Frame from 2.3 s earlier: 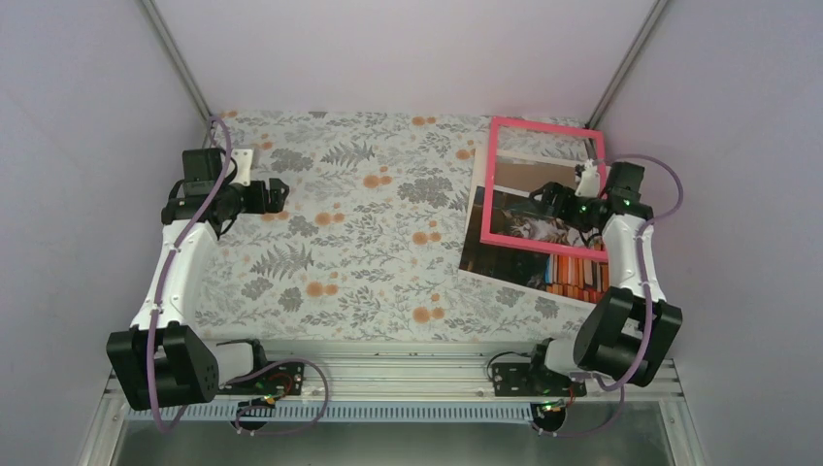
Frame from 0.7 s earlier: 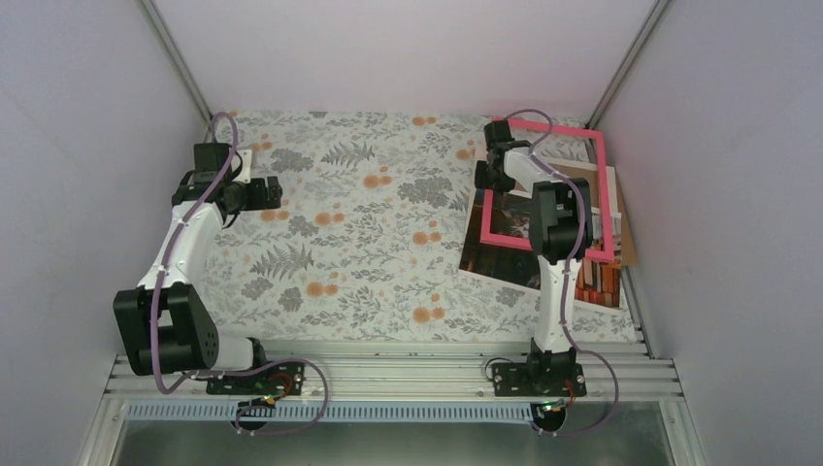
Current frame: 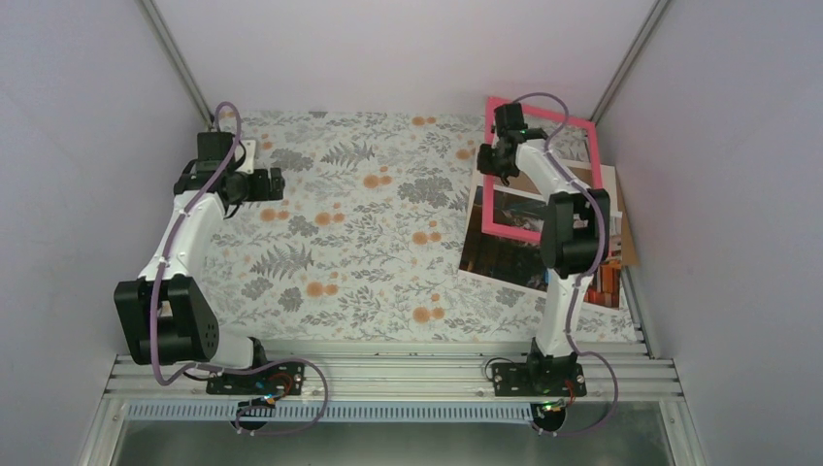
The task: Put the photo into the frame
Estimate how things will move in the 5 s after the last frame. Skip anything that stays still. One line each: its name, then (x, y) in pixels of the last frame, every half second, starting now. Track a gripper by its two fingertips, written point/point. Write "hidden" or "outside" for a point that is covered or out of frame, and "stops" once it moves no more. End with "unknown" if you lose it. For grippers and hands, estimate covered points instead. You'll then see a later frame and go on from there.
pink picture frame: (544, 174) (506, 118) (449, 91) (419, 88) (413, 85) (404, 93) (375, 127) (346, 160) (333, 188) (345, 192) (352, 194)
robot's left gripper: (244, 184)/(284, 183) (315, 112)/(342, 123) (401, 105)/(409, 114) (419, 107)/(423, 113) (424, 108)/(426, 112) (416, 130)/(417, 131) (365, 172)/(368, 179) (325, 236)/(327, 243) (342, 242)/(346, 245) (376, 242)/(383, 244) (351, 199)/(381, 203)
robot's right gripper: (485, 167)/(491, 169) (469, 90)/(474, 94) (434, 61)/(436, 66) (411, 53)/(411, 58) (405, 56)/(405, 60) (418, 77)/(423, 87) (480, 95)/(511, 92) (490, 150)/(522, 147) (488, 165)/(517, 170) (481, 182)/(507, 190) (468, 191)/(493, 199)

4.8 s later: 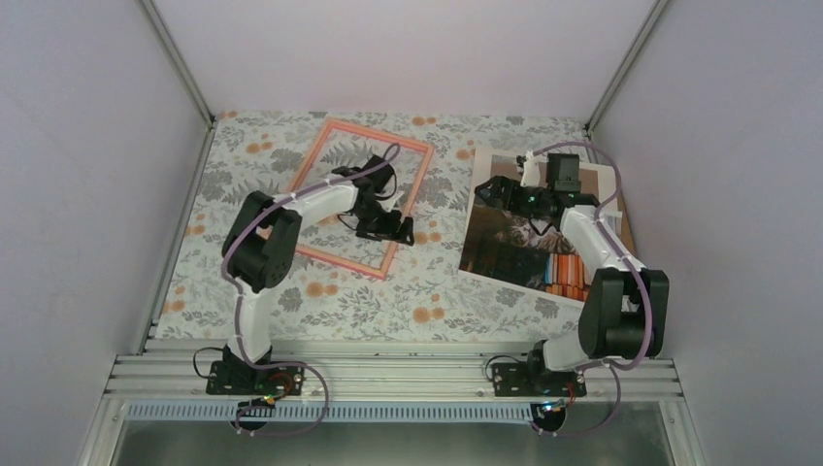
pink picture frame: (352, 194) (352, 194) (360, 197) (369, 199) (370, 197) (354, 211) (356, 221) (359, 231) (361, 237) stops
robot's left gripper: (381, 238)/(411, 242) (278, 154)/(309, 160) (297, 181)/(318, 189) (387, 189)/(408, 205) (414, 207)/(430, 220) (384, 250)/(390, 261) (348, 285)/(347, 295) (330, 266)/(327, 303) (380, 111)/(403, 148) (443, 172)/(458, 187) (465, 222)/(484, 225)
robot's right gripper: (476, 190)/(501, 199) (448, 196)/(471, 202) (444, 198)/(468, 202) (466, 180)/(493, 184) (497, 171)/(528, 177) (503, 172)/(534, 178) (504, 183)/(537, 185) (496, 194)/(524, 192) (511, 206)/(537, 206) (524, 229)/(554, 228) (525, 217)/(546, 219)

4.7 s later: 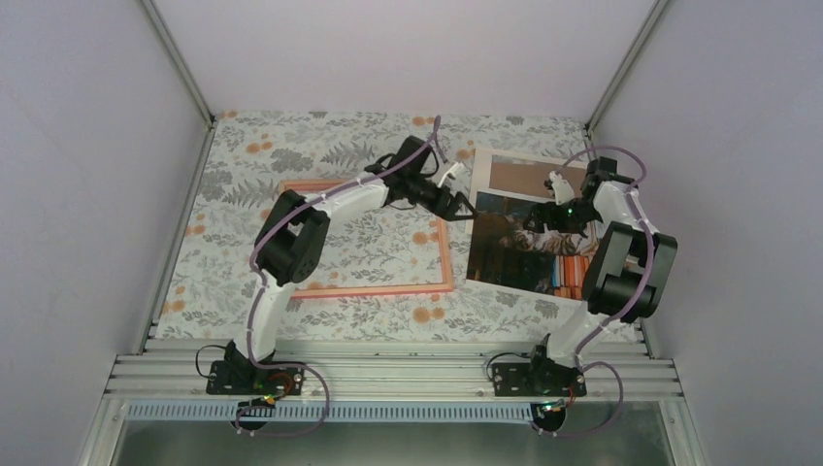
pink picture frame: (361, 237) (361, 237) (361, 237) (350, 237) (346, 237) (346, 237) (346, 237) (346, 237) (318, 236) stops
cat and books photo: (547, 246) (547, 246) (547, 246) (547, 246) (547, 246) (547, 246) (545, 245) (520, 242) (494, 250) stops
white mat border: (545, 211) (545, 211) (545, 211) (545, 211) (545, 211) (545, 211) (545, 211) (520, 211) (500, 211) stops
brown backing board: (557, 210) (557, 210) (557, 210) (557, 210) (557, 210) (557, 210) (556, 210) (531, 212) (512, 216) stops
robot's left gripper: (460, 206)/(476, 215) (463, 231)/(482, 233) (458, 235)/(473, 234) (448, 236)/(465, 238) (461, 240)/(475, 239) (466, 239)/(476, 237) (471, 234)/(471, 234) (446, 216)/(446, 216) (390, 223)/(390, 224) (380, 213)/(382, 213) (413, 194)/(429, 197)
robot's right gripper: (525, 226)/(550, 226) (525, 216)/(545, 219) (524, 223)/(540, 227) (524, 223)/(540, 227) (524, 223)/(540, 227) (524, 224)/(540, 227) (524, 224)/(540, 227) (527, 219)/(546, 224) (530, 219)/(549, 222) (541, 226)/(560, 227) (543, 228)/(562, 228)

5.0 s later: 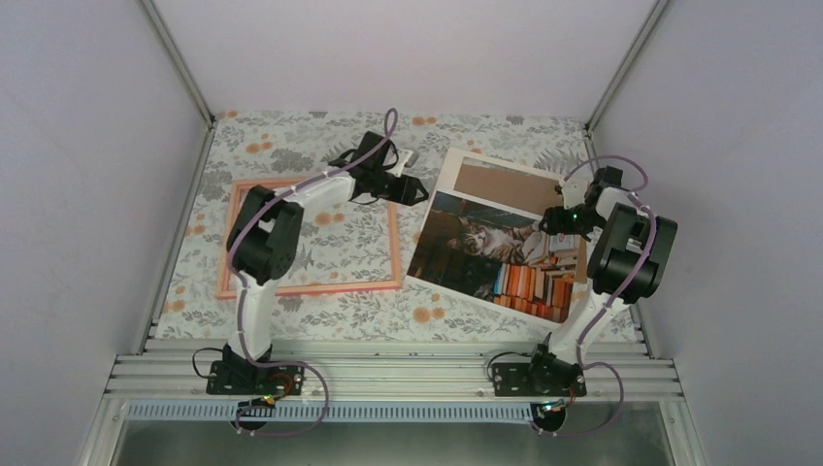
cat and books photo: (495, 256) (501, 255) (508, 253) (509, 250) (506, 238) (493, 212) (478, 204) (478, 210) (485, 217) (496, 230) (502, 240)
white mat border: (505, 214) (511, 213) (516, 213) (519, 212) (521, 212) (522, 212) (523, 212) (525, 212) (529, 211) (536, 212) (541, 215)
brown backing board: (514, 219) (518, 218) (522, 218) (524, 218) (525, 218) (525, 218) (526, 217) (529, 216) (535, 217) (544, 219) (551, 221)
clear plastic sheet: hidden hidden hidden hidden (509, 208) (495, 192) (479, 185) (475, 188) (458, 186) (415, 190) (358, 213)
robot's left gripper: (411, 193)/(427, 197) (421, 207)/(437, 208) (433, 213)/(443, 210) (445, 203)/(450, 201) (453, 187)/(453, 187) (469, 145)/(470, 145) (456, 132)/(456, 132) (446, 140)/(447, 140) (431, 140)/(432, 140) (395, 141)/(395, 141) (319, 199)/(319, 199)
robot's right gripper: (542, 228)/(562, 228) (549, 228)/(569, 226) (553, 228)/(572, 225) (552, 227)/(572, 225) (552, 226)/(579, 224) (555, 208)/(587, 208) (537, 239)/(559, 239) (530, 257)/(538, 256) (550, 255)/(558, 252) (576, 258)/(584, 255) (591, 260)/(604, 257)

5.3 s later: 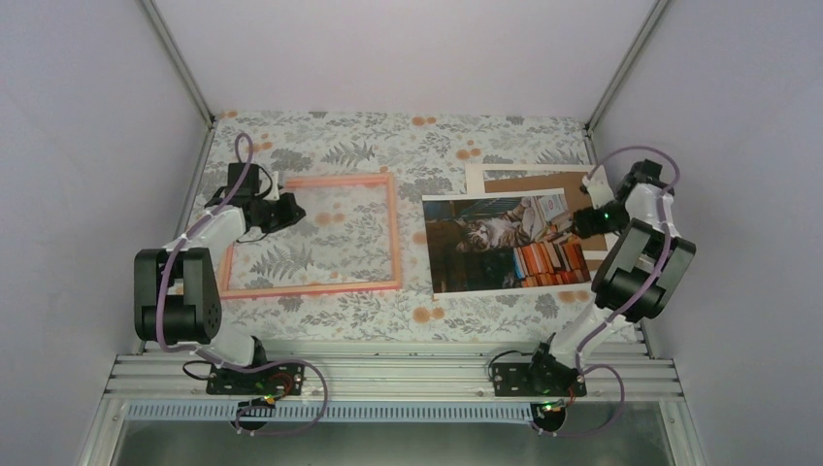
pink picture frame: (312, 236) (312, 236) (312, 236) (312, 236) (312, 236) (312, 236) (312, 236) (312, 236) (339, 230) (346, 229) (346, 229)
clear plastic sheet: (331, 229) (325, 230) (322, 231) (320, 230) (319, 227) (311, 209) (270, 132) (253, 94) (261, 85) (327, 131) (389, 213)
robot's left gripper: (303, 213)/(304, 213) (298, 200)/(298, 200) (307, 217)/(308, 216) (314, 209)/(324, 208) (327, 206)/(333, 207) (323, 191)/(323, 191) (252, 118)/(253, 118) (223, 90)/(224, 90) (242, 85)/(243, 86) (338, 104)/(338, 104) (358, 197)/(358, 197)
robot's right gripper: (571, 230)/(595, 225) (481, 188)/(500, 178) (429, 224)/(440, 216) (431, 237)/(441, 229) (431, 235)/(441, 227) (431, 232)/(447, 219) (400, 208)/(412, 184) (355, 226)/(364, 200) (395, 222)/(408, 199) (466, 175)/(487, 161) (514, 199)/(539, 200)

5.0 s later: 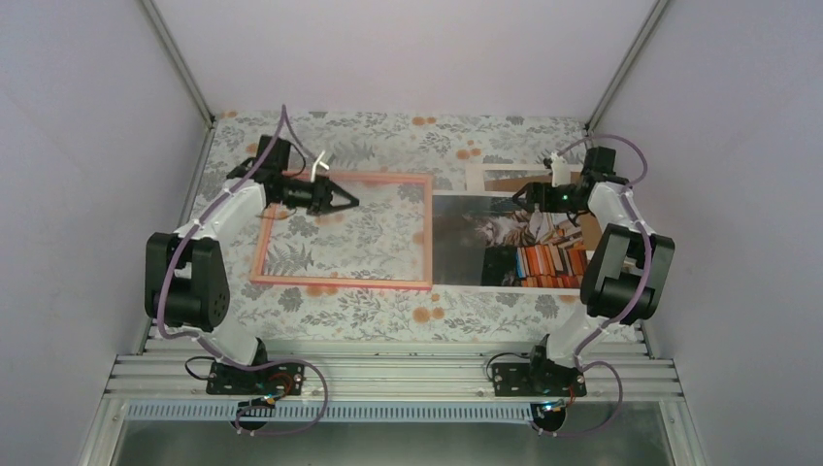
clear plastic sheet: (393, 219) (371, 232) (366, 230) (362, 230) (359, 231) (355, 232) (352, 232) stops
robot's left gripper: (357, 202)/(357, 201) (335, 225)/(336, 224) (327, 223)/(327, 223) (321, 223)/(322, 223) (317, 224)/(317, 224) (313, 225)/(314, 225) (309, 226)/(310, 226) stops
robot's right gripper: (514, 198)/(539, 199) (483, 207)/(505, 203) (466, 215)/(486, 208) (454, 217)/(474, 208) (441, 218)/(460, 207) (426, 218)/(444, 206) (421, 211)/(440, 199) (422, 211)/(441, 199) (422, 211)/(441, 199) (424, 210)/(442, 198) (426, 198)/(444, 185)

